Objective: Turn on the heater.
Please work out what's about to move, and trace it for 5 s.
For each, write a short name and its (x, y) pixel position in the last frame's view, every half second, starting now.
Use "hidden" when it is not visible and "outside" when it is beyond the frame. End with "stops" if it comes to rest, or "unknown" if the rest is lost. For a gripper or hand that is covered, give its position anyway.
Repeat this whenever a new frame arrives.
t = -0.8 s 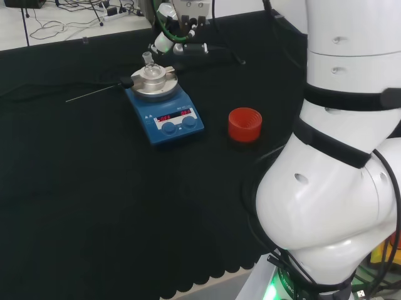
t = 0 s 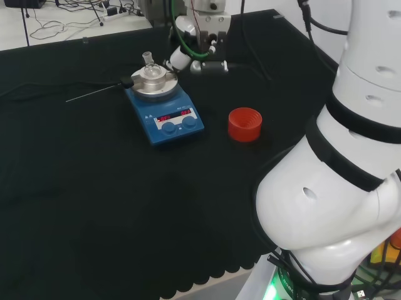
robot's hand: (171, 58) (177, 83) (183, 104) (177, 111) (185, 115) (185, 118) (186, 119) (186, 119) (188, 122) stops

